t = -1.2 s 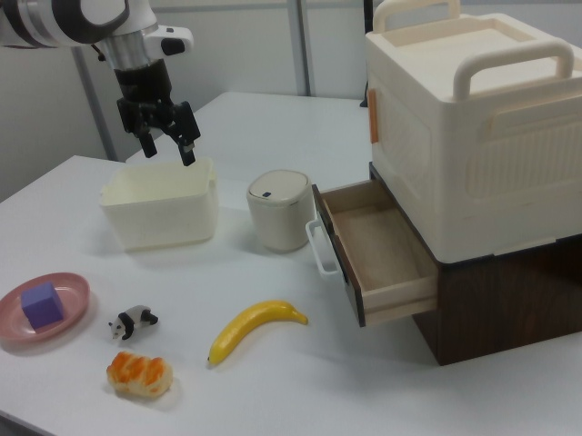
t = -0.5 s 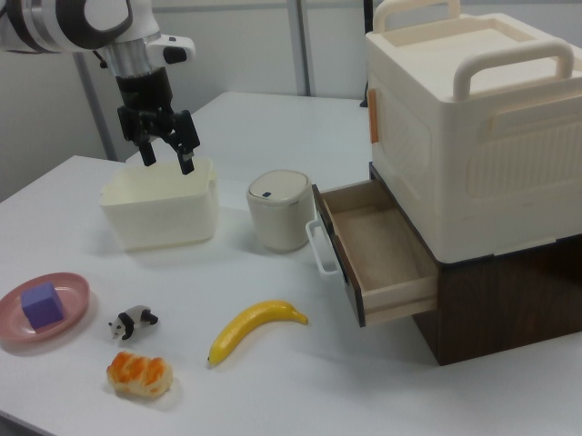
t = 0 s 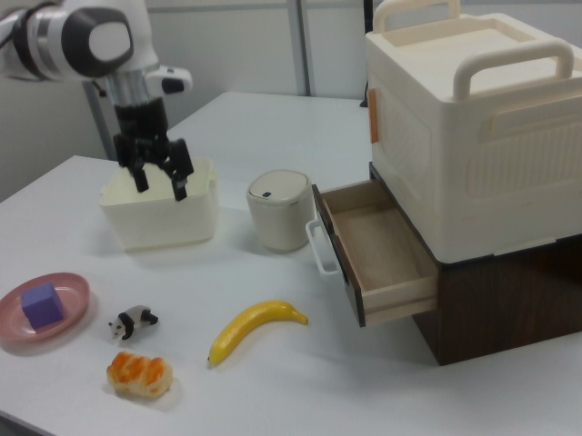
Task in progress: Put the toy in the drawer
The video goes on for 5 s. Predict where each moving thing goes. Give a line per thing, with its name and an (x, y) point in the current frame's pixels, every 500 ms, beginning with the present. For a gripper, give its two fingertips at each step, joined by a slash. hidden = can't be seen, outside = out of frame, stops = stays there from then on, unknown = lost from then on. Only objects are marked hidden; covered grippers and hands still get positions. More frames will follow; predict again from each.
black and white panda toy: (133, 322) (133, 322) (133, 322) (133, 322) (158, 298) (214, 245) (277, 205) (340, 202) (353, 219) (357, 225) (357, 225)
gripper: (181, 199)/(147, 192) (162, 258)/(129, 248) (144, 305)/(119, 291) (142, 321)/(127, 312) (138, 315)/(128, 309) (198, 238)/(186, 234) (286, 197)/(273, 197) (358, 199)/(341, 203) (358, 191)/(323, 200) (294, 182)/(260, 183) (240, 181)/(206, 177)

